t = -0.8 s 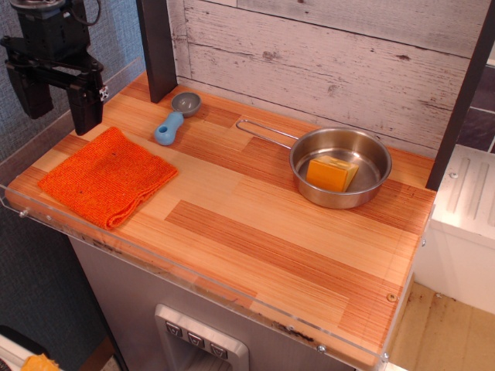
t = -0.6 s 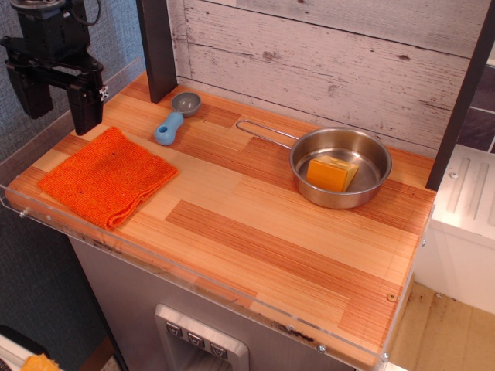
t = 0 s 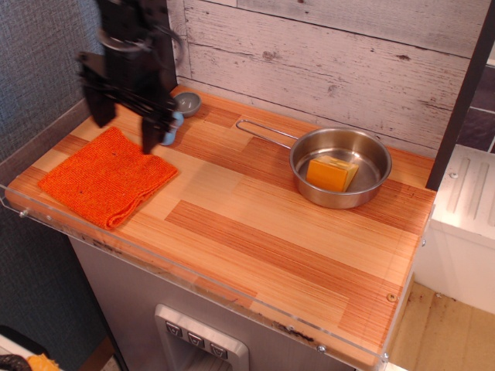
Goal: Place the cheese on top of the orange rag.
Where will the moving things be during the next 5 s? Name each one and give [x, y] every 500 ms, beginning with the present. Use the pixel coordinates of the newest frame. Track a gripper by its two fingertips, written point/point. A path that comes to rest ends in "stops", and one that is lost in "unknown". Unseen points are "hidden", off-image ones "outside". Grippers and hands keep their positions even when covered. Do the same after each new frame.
yellow cheese wedge: [332, 174] [332, 174] [332, 174] [332, 174] [333, 174] [333, 175] [327, 167] [274, 108] [149, 115] [87, 137] [80, 151]
black robot gripper: [104, 124]/[148, 151] [191, 106]/[237, 129] [254, 112]/[302, 134] [296, 131]/[345, 151] [311, 154]/[360, 175] [307, 170]/[353, 192] [301, 164]/[345, 185] [251, 108]/[294, 126] [121, 115]/[159, 134] [58, 136]/[92, 156] [51, 149]/[85, 169]

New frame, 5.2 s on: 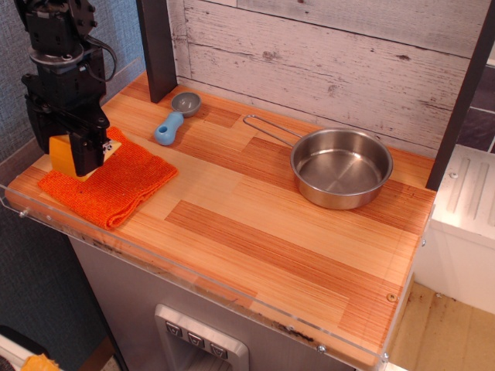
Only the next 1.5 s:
yellow cheese wedge: [80, 156] [84, 177] [87, 189] [87, 189]
black robot gripper: [50, 153]/[85, 174] [53, 144]/[91, 169] [61, 138]/[102, 165] [74, 136]/[117, 162]

